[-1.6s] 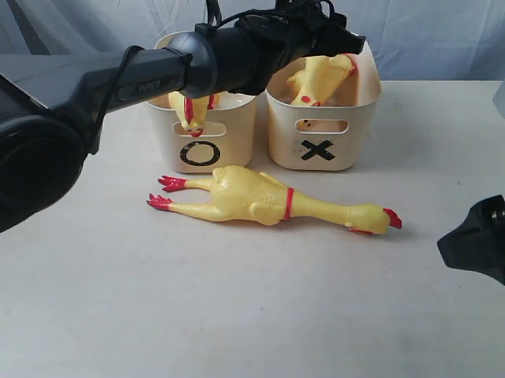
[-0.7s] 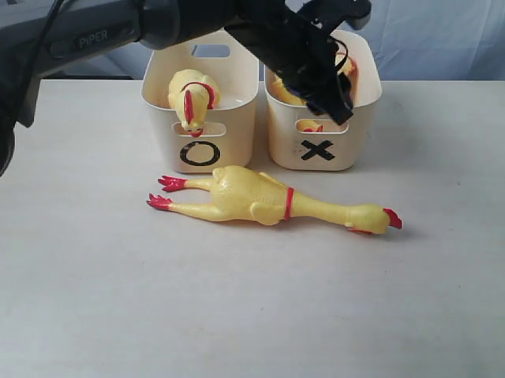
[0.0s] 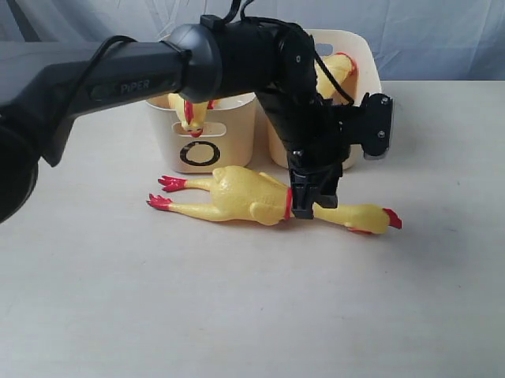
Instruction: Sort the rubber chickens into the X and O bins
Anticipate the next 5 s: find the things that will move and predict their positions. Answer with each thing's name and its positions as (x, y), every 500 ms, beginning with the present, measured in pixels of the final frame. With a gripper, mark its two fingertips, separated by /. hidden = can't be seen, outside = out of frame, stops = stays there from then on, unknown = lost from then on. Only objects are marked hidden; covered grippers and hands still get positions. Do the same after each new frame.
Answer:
whole yellow rubber chicken: (272, 202) (274, 194) (275, 187) (277, 175) (280, 145) (251, 132) (264, 151) (261, 148) (251, 134) (271, 69) (293, 19)
robot's left gripper: (340, 180)/(334, 212) (329, 207)/(324, 226) (326, 217)/(323, 230) (350, 162)/(349, 177) (358, 121)/(358, 137) (317, 129)/(315, 145) (348, 152)/(346, 168) (338, 178)/(337, 193) (332, 132)/(328, 148) (347, 94)/(342, 111) outside

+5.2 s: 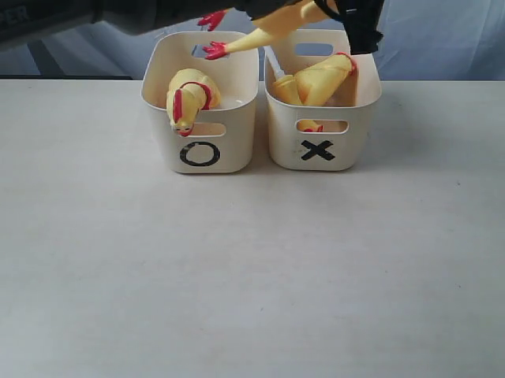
whole yellow rubber chicken: (296, 10) (285, 13) (273, 16) (257, 32) (235, 23) (206, 22) (221, 42) (235, 50) (242, 45) stops
robot's left gripper: outside outside outside outside outside outside outside outside outside outside (214, 26)/(215, 27)

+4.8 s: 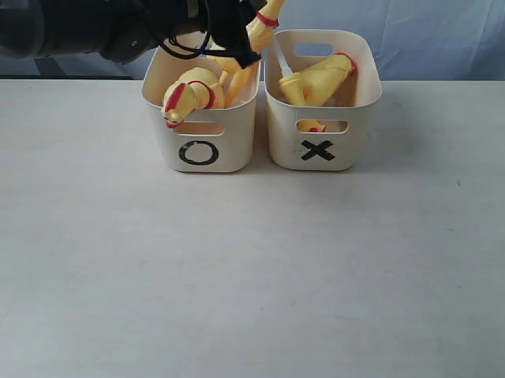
robot's left gripper: outside/(260, 9) (155, 33)/(155, 33) (57, 134)/(57, 134) outside outside outside outside outside outside outside outside

